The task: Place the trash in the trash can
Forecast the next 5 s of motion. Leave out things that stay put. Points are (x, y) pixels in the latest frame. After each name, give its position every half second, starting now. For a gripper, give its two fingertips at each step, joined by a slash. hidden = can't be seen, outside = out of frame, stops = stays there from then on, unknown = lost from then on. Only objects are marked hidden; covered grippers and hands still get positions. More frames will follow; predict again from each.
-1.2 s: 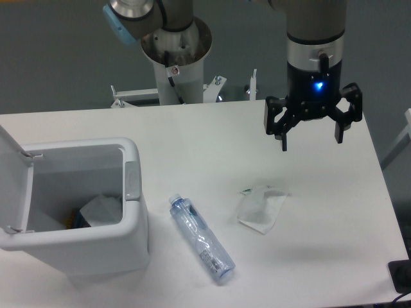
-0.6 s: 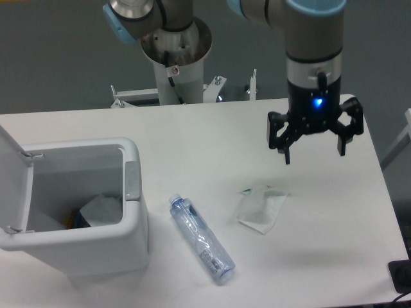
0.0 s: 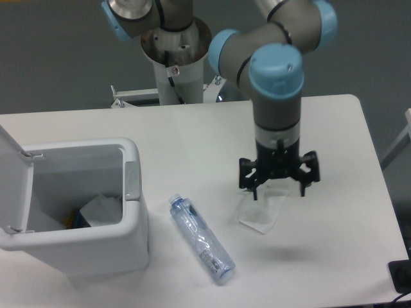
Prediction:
clear plastic wrapper: (261, 208) (261, 208) (261, 209) (261, 210) (267, 204) (256, 199) (181, 204) (106, 210) (73, 212) stops
gripper: (301, 191)/(257, 196) (273, 200)/(237, 190) (271, 214)/(238, 202) (250, 205)/(250, 205) (260, 197)/(260, 197) (245, 194)/(245, 194) (106, 169)/(106, 169) (76, 181)/(21, 167) (144, 179)/(84, 174) (249, 237)/(211, 249) (242, 254)/(208, 267)

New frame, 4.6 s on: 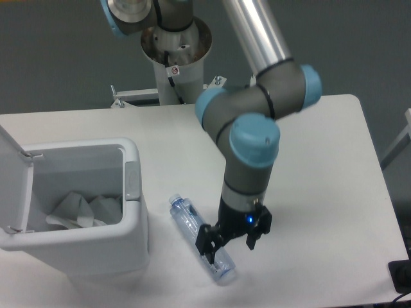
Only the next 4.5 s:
clear plastic bottle: (202, 239) (202, 239) (205, 236) (207, 234) (209, 232) (220, 237) (241, 236) (206, 210) (108, 213) (53, 214)
gripper: (250, 245)/(213, 257) (240, 254)/(206, 267) (236, 254)/(203, 267) (229, 257)/(206, 266) (229, 258)/(207, 266) (236, 259)/(214, 267) (271, 258)/(243, 263) (249, 221)/(208, 217) (86, 224)/(45, 212) (79, 221)/(16, 198)

